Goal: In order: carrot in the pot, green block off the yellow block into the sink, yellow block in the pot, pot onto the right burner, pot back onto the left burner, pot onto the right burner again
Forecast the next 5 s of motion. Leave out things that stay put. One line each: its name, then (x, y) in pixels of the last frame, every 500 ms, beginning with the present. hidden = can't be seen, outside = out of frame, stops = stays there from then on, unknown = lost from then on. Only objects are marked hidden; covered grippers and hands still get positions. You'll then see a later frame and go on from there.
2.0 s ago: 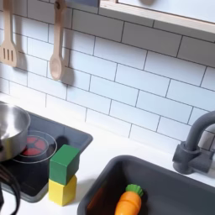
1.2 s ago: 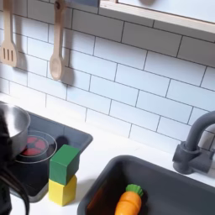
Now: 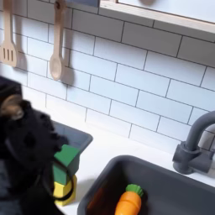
gripper: outside outside (90, 201) (90, 202) (95, 200) (112, 196) (121, 182) (114, 181) (116, 185) (120, 191) (128, 189)

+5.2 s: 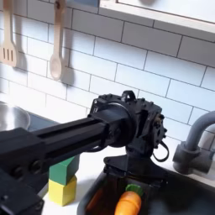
orange toy carrot: (129, 205) (129, 205) (129, 205) (129, 205) (129, 205) (129, 205) (131, 206) (132, 207) (132, 207) (129, 201) (125, 192)
gripper: (132, 188) (135, 190) (132, 194) (129, 196) (129, 196) (130, 198) (130, 205) (130, 205) (130, 205) (130, 201) (126, 185)

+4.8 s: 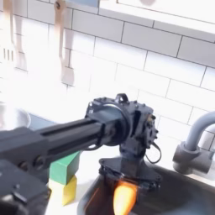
orange toy carrot: (126, 196) (125, 187) (127, 179) (124, 156) (123, 138) (111, 128) (93, 122) (71, 121) (56, 121) (44, 120) (27, 116)
gripper: (127, 190) (125, 179) (128, 170) (125, 147) (129, 134) (111, 120) (92, 115) (72, 112) (58, 114) (46, 113) (28, 108)

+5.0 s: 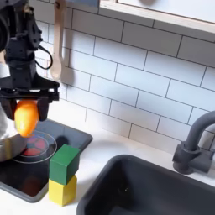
orange toy carrot: (27, 116) (13, 115) (5, 119) (1, 123) (2, 131) hidden (4, 131) (3, 131) stops
gripper: (28, 108) (15, 108) (6, 110) outside outside (10, 118) (24, 92) (46, 102) (61, 118) (68, 117) (69, 111)

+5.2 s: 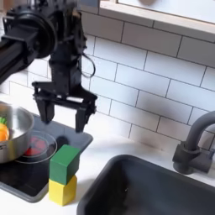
gripper: (66, 117) (53, 137) (51, 145) (43, 125) (21, 111) (7, 132) (15, 144) (23, 154) (35, 157) (53, 165) (57, 168)

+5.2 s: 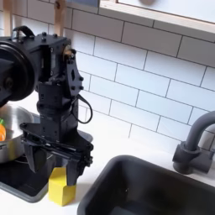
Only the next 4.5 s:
gripper: (57, 168) (54, 170) (53, 173) (56, 174) (57, 171) (60, 176) (61, 179) (60, 182) (56, 185) (56, 188)

